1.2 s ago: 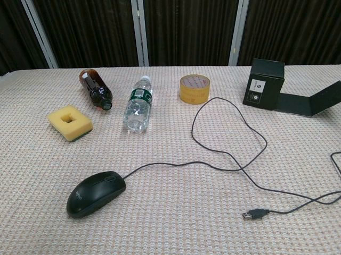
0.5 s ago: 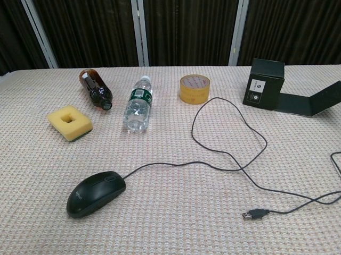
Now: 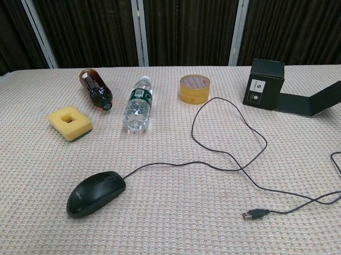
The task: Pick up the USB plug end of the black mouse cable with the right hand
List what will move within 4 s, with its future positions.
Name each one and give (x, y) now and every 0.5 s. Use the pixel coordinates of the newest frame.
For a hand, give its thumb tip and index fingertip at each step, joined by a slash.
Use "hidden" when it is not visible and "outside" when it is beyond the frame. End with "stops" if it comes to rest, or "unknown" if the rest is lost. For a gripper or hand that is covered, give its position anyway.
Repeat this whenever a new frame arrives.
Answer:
black USB plug of mouse cable: (256, 214) (256, 214) (256, 214) (256, 214) (256, 214) (255, 215) (254, 215) (248, 205) (240, 140)
right robot hand: outside (340, 104)/(336, 74) (297, 176)/(281, 147) (263, 210)/(250, 188) (259, 217)/(251, 201) (259, 221)/(254, 207) (254, 220)/(252, 211) (247, 210)/(245, 203) (239, 145)/(239, 137)

